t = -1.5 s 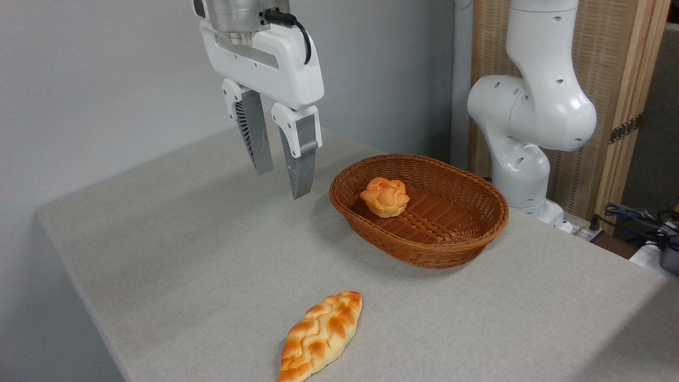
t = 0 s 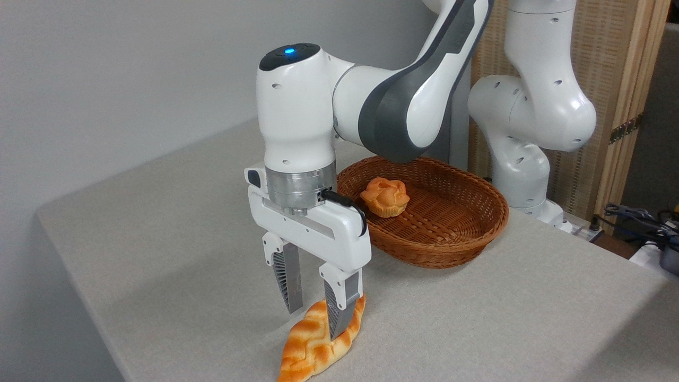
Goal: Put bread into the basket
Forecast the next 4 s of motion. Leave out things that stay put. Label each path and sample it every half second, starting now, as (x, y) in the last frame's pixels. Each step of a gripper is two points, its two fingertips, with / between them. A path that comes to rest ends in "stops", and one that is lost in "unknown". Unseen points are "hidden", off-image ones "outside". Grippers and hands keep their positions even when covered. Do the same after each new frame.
long braided bread: (323, 338) (322, 337) (321, 327) (346, 266) (391, 199) (409, 205) (428, 211) stops
white gripper with gray fingers: (295, 311)/(337, 337) (304, 316)/(333, 335) (310, 307)/(331, 321) (338, 248)/(353, 258) (382, 184)/(396, 193) (394, 183)/(417, 199) (406, 181)/(437, 206) (313, 144)/(355, 172) (258, 166)/(295, 193)

